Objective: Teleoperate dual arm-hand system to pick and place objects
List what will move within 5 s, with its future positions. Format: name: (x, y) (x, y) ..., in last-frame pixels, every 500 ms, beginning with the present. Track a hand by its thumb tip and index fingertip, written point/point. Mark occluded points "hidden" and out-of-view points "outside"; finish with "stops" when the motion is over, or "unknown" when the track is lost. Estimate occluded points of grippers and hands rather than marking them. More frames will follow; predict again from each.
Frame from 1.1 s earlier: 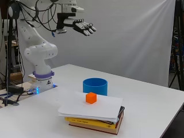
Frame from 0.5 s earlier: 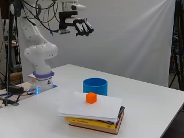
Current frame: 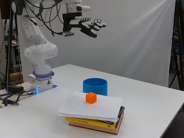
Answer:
orange cube: (91, 98) (91, 98) (90, 98) (86, 99) (85, 99) (84, 99) (81, 98) (92, 73) (99, 62) (98, 69) (97, 73)
white paper sheets: (92, 106) (92, 106) (92, 106) (92, 106) (92, 106) (92, 106) (90, 106) (93, 104) (96, 103) stops
five-fingered robot hand: (96, 37)/(106, 25) (104, 77)/(115, 73) (94, 95)/(102, 97) (89, 92)/(96, 95) (92, 82)/(103, 79) (86, 93)/(95, 92) (81, 95)/(87, 96) (90, 71)/(97, 70) (96, 61)/(102, 59) (95, 68)/(101, 67) (95, 73)/(100, 71)

